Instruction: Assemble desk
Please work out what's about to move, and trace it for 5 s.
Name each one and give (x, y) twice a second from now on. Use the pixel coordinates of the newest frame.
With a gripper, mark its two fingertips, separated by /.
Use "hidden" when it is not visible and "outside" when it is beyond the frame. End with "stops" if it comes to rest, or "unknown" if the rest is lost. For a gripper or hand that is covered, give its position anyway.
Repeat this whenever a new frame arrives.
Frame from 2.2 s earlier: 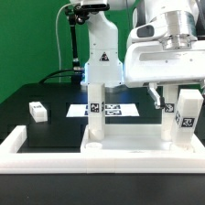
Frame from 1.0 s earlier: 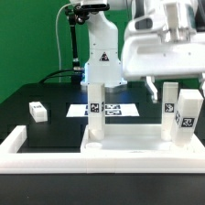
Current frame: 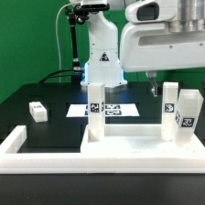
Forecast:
white desk leg: (186, 118) (186, 118) (186, 118) (184, 119) (182, 118) (182, 118) (183, 118) (183, 118) (183, 118) (182, 118) (181, 119)
robot gripper: (160, 92)/(203, 89) (168, 104)/(203, 101) (178, 106)/(202, 104) (173, 106)/(196, 107) (174, 102)/(188, 105) (172, 102)/(189, 106) (164, 102)/(200, 106) (162, 97)/(203, 98) (165, 98)/(203, 98) (168, 98)/(197, 100) (170, 98)/(189, 100)

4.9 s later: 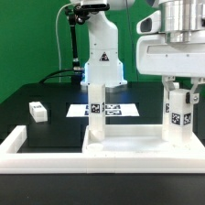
robot gripper: (171, 98)/(188, 100) (167, 99)/(192, 101) (162, 101)/(196, 102) (160, 103)/(198, 103) (171, 107)/(196, 105) (173, 106)/(186, 108) (171, 105)/(180, 110) (167, 106)/(188, 109) (165, 108)/(200, 105) (168, 109)/(202, 104) (170, 109)/(190, 109)

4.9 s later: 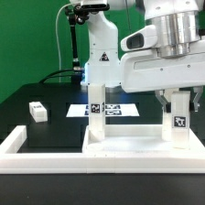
robot gripper: (169, 109)/(192, 108) (176, 107)/(186, 112) (173, 106)/(188, 113) (170, 106)/(189, 109) (167, 106)/(191, 105) (165, 106)/(189, 104) (168, 105)/(184, 106) (175, 104)/(181, 109) (174, 102)/(195, 107) (171, 102)/(203, 105) (166, 104)/(202, 104)

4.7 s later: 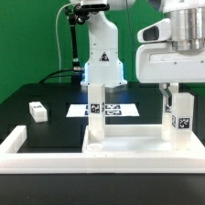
white desk leg: (182, 121) (182, 122) (179, 122) (180, 122) (181, 122) (178, 122) (175, 121) stops
white desk top: (138, 141) (138, 141) (137, 141) (137, 140) (137, 140) (135, 138) (133, 139) stops
robot gripper: (171, 102)/(203, 105) (163, 105)/(200, 103) (166, 104)/(191, 104) (173, 104)/(187, 107) (178, 104)/(183, 109) (176, 104)/(179, 110) (170, 101)/(173, 109) (153, 91)/(155, 97) (130, 80)/(134, 83) (97, 68)/(108, 67) (77, 66)/(98, 61)

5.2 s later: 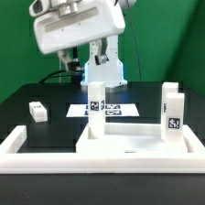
white desk leg: (38, 111) (38, 111) (38, 111) (38, 111) (38, 111) (38, 111) (38, 111) (38, 112) (37, 112) (39, 103) (44, 82)
robot gripper: (72, 68)/(98, 62) (47, 83)/(76, 76) (35, 93)/(65, 85) (31, 99)/(59, 92) (25, 106)/(52, 100) (26, 111)/(53, 106) (25, 114)/(51, 109) (26, 115)/(47, 111) (30, 114)/(44, 112) (32, 105)/(46, 103) (37, 85)/(52, 82)

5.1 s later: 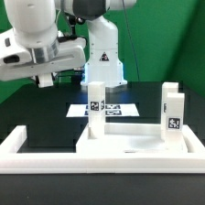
white desk leg: (45, 78) (48, 64) (45, 58) (65, 69) (65, 74) (92, 76) (95, 82) (80, 93) (84, 105) (90, 110) (91, 110)
robot gripper: (37, 81)/(53, 78) (38, 61)/(56, 58) (34, 49)/(53, 47) (53, 54)/(75, 53) (54, 56)/(76, 57) (81, 59)/(103, 58) (83, 65)/(105, 64) (69, 77)/(90, 76) (74, 88)/(95, 88) (79, 93)/(100, 93) (81, 94)/(101, 92)

